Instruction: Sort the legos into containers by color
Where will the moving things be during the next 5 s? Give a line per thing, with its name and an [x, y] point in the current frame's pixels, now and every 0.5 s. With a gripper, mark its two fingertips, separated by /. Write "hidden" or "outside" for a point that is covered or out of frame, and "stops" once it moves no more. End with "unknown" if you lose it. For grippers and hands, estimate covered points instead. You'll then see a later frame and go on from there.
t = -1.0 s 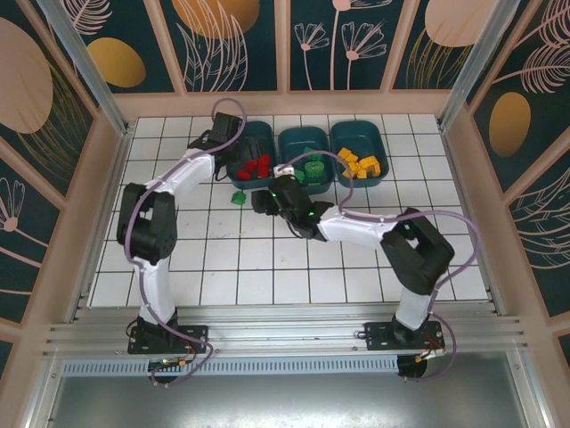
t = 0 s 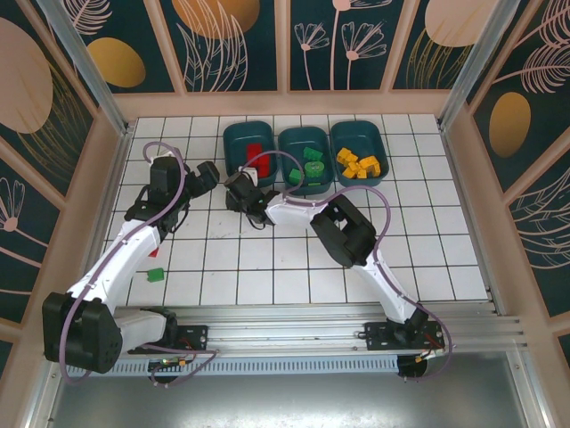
teal container with red legos: [249, 154] [249, 154] [250, 155] [252, 156] [255, 162] [258, 167] [254, 167] stops
robot's left gripper: [182, 182]/[210, 169] [187, 184]/[214, 171] [211, 164]/[231, 155] [221, 171]/[231, 168] [224, 177]/[228, 176] [228, 179]/[232, 179] [228, 181]/[233, 179] [216, 174]/[239, 164] [178, 170]/[206, 158] [162, 206]/[193, 198] [152, 208]/[185, 202]
robot's right gripper: [233, 196]/[244, 197] [243, 204]/[252, 203] [295, 159]/[306, 159] [321, 150]/[343, 153] [377, 160]/[394, 165] [382, 170]/[389, 173] [382, 174]/[386, 175] [371, 170]/[391, 179] [366, 151]/[399, 157] [368, 191]/[400, 187] [381, 197]/[411, 198]

